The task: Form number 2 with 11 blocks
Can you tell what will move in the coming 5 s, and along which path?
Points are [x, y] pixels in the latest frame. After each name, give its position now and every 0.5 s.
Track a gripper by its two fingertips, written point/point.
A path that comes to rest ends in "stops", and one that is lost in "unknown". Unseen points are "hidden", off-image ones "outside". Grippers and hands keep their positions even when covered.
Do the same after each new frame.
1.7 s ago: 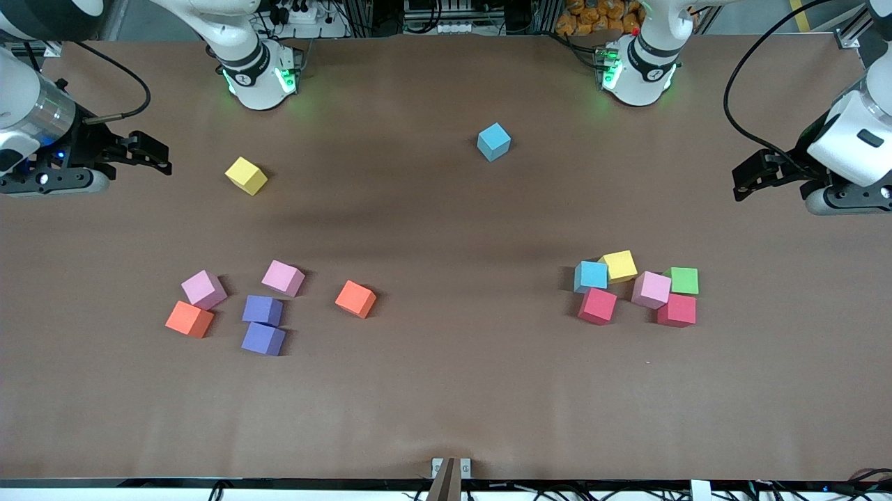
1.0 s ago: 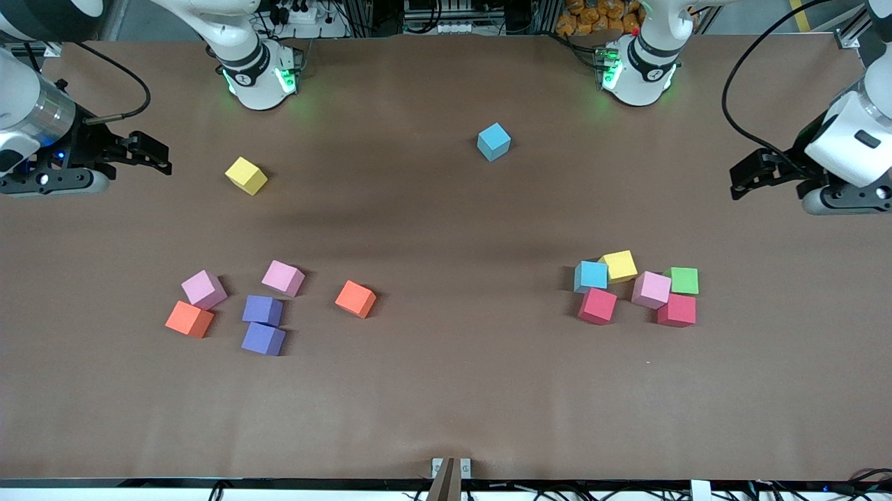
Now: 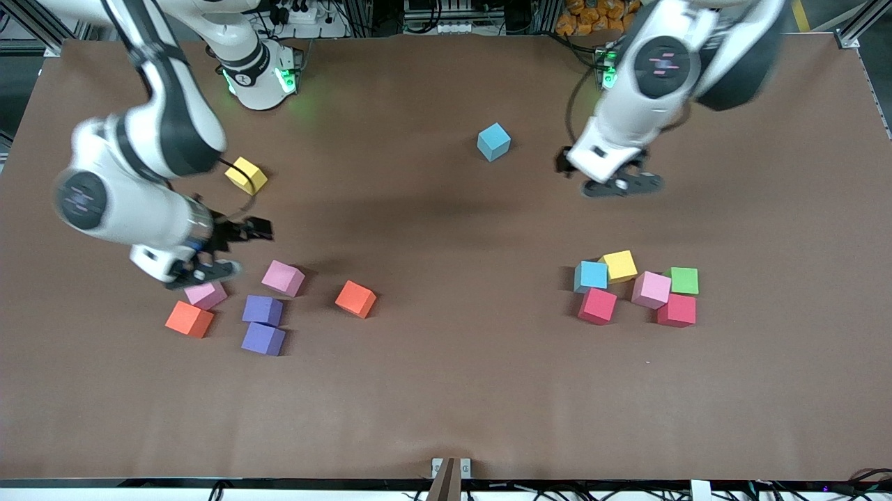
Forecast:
pink cube: [283, 278] [283, 278] [283, 278] [284, 279] [286, 279] [287, 278] [287, 279] [286, 279] [286, 278] [294, 265] [309, 256]
robot's left gripper: [565, 174]/[610, 169] [505, 160]/[541, 148] [481, 160]/[508, 141] [476, 155]/[502, 135] [481, 153]/[506, 133] [483, 152]/[509, 133] [483, 152]/[505, 137] [478, 148]/[495, 141] [461, 153]/[479, 150] [450, 150]/[470, 148] [448, 149]/[467, 148]
robot's right gripper: [232, 249]/[272, 239] [265, 283]/[300, 267] [271, 299]/[296, 270] [262, 297]/[283, 267] [268, 288]/[290, 259] [272, 290]/[295, 262] [284, 288]/[302, 265] [286, 287]/[299, 271] [280, 288]/[295, 273] [286, 275]/[305, 266] [299, 267]/[319, 265]

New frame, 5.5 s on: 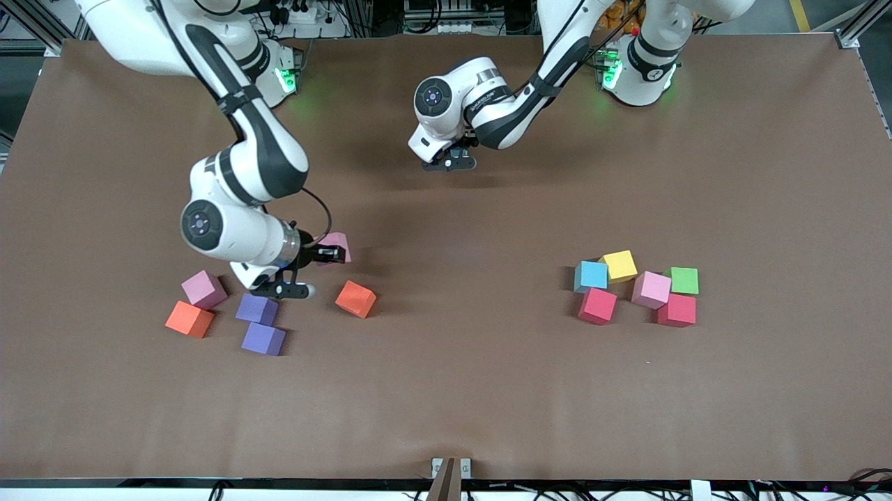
pink cube: [332, 249] [336, 243] [341, 237] [360, 223] [374, 214] [396, 185] [400, 180] [417, 158] [423, 151] [427, 148] [429, 147]
robot's left gripper: [445, 147]/[464, 146] [443, 150]/[463, 148] [438, 154]/[471, 149] [443, 157]/[478, 149] [486, 196]/[524, 187] [543, 233]/[584, 231] [598, 269]/[640, 273] [600, 298]/[642, 303] [587, 307]/[626, 313] stops
robot's right gripper: [323, 258]/[343, 259] [326, 252]/[346, 253] [333, 246]/[354, 245] [350, 237]/[371, 234] [369, 222]/[387, 210] [391, 198]/[399, 179] [403, 183]/[404, 164] [422, 160]/[424, 141] [425, 156]/[428, 139] [428, 152]/[433, 135] [431, 152]/[436, 136]

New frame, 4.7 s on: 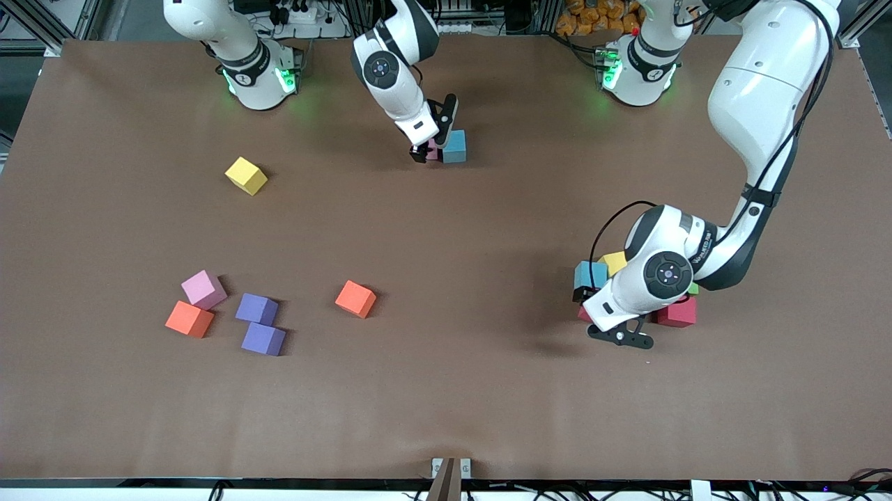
red cube: [598, 306] [598, 306] [604, 311] [617, 317] [623, 310] [606, 281] [564, 245] [528, 208] [507, 174] [501, 157] [498, 156]
robot's left gripper: [583, 303]/[621, 310] [583, 302]/[620, 310] [589, 305]/[613, 310] [616, 318]/[641, 322] [615, 305]/[641, 309] [600, 277]/[626, 275] [556, 249]/[579, 236] [514, 214]/[529, 194] [502, 185]/[508, 162] [502, 163]/[502, 142] [499, 168]/[496, 148]
robot's right gripper: [430, 151]/[435, 134] [432, 153]/[437, 136] [434, 153]/[440, 137] [433, 158]/[441, 135] [433, 161]/[443, 130] [425, 159]/[431, 125] [357, 228]/[370, 190] [323, 292]/[345, 259] [337, 320]/[359, 288] [342, 321]/[365, 289] [347, 319]/[369, 288]

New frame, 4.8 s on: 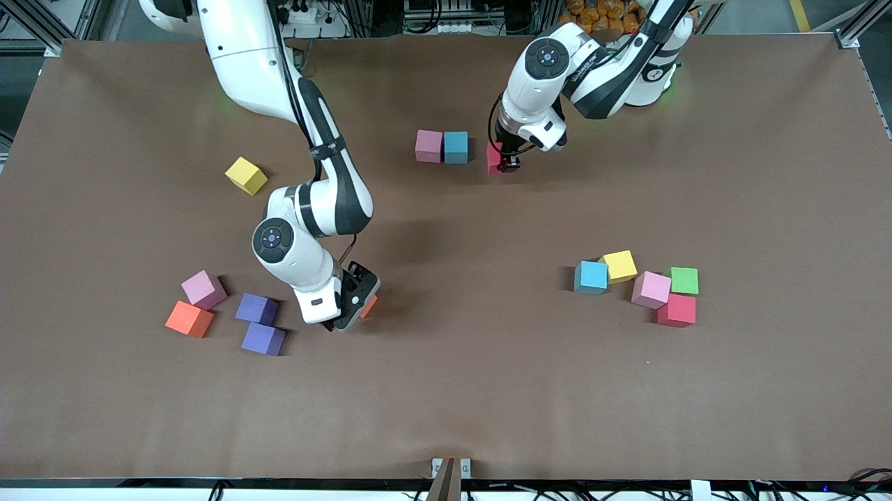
red cube: [500, 159] [494, 152] [490, 147] [488, 143] [485, 142] [484, 141] [483, 142] stops
orange cube: [358, 299] hidden hidden [357, 305] [367, 297] [377, 290] [389, 274] [402, 253] [400, 234] [387, 218] [386, 218]
robot's left gripper: [501, 168]/[498, 147] [495, 161]/[492, 141] [491, 156]/[489, 136] [487, 151]/[486, 132] [484, 149]/[484, 130] [483, 148]/[483, 129] [483, 150]/[483, 131] [482, 152]/[482, 133] stops
robot's right gripper: [344, 322]/[366, 290] [351, 317]/[373, 285] [343, 319]/[365, 290] [348, 315]/[362, 297] [355, 309]/[371, 292] [367, 300]/[384, 284] [380, 287]/[398, 273] [398, 263]/[418, 253] [389, 238]/[411, 231] [372, 220]/[395, 216] [371, 220]/[394, 215]

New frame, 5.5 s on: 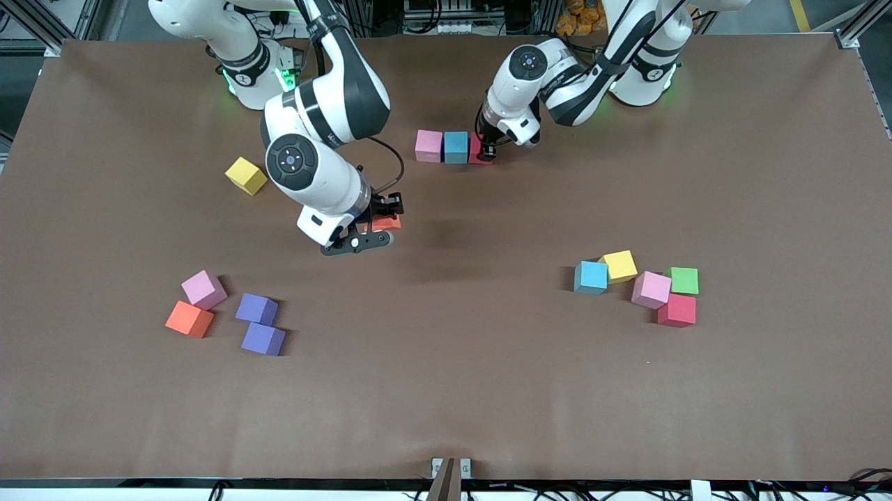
orange cube: [385, 218] [385, 219] [385, 219] [390, 219] [414, 212] [438, 205] [461, 190] [471, 178] [473, 173] stops
robot's left gripper: [480, 157]/[480, 139] [479, 156]/[479, 137] [479, 161]/[479, 130] [477, 162]/[477, 132] [476, 163]/[476, 133] [478, 182]/[481, 151] [512, 212]/[522, 180] [551, 237]/[570, 209] [571, 249]/[594, 224] [584, 270]/[592, 235] [611, 274]/[620, 238]
robot's right gripper: [370, 220]/[394, 215] [370, 219]/[394, 215] [370, 219]/[394, 215] [375, 222]/[398, 218] [397, 216]/[420, 214] [425, 205]/[447, 205] [452, 190]/[473, 191] [463, 175]/[483, 177] stops

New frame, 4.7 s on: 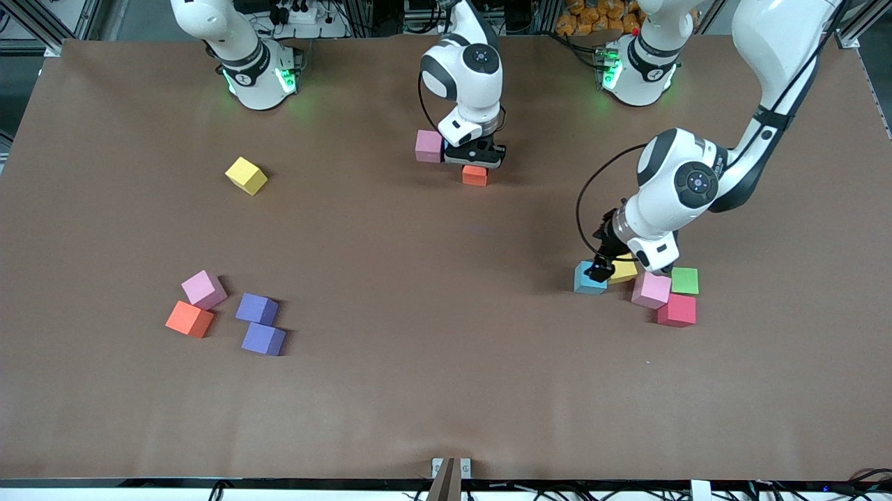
light blue cube: [591, 277] [591, 277] [591, 277] [591, 277] [591, 277] [591, 277] [591, 277] [589, 276] [583, 274] [576, 272] [538, 263]
robot's left gripper: [589, 273]/[597, 239] [618, 275]/[628, 237] [608, 272]/[610, 233] [605, 281]/[602, 243] [600, 285]/[598, 248] [597, 289]/[596, 252] [593, 290]/[593, 254] [589, 290]/[591, 258] [585, 287]/[588, 262] [568, 280]/[573, 260] [529, 272]/[539, 254]
robot's right gripper: [466, 170]/[485, 172] [464, 169]/[487, 172] [459, 169]/[493, 174] [459, 175]/[492, 180] [453, 187]/[487, 191] [382, 270]/[420, 264] [312, 307]/[350, 295] [236, 334]/[273, 314] [247, 349]/[271, 316] [253, 359]/[273, 324] [248, 368]/[265, 333]

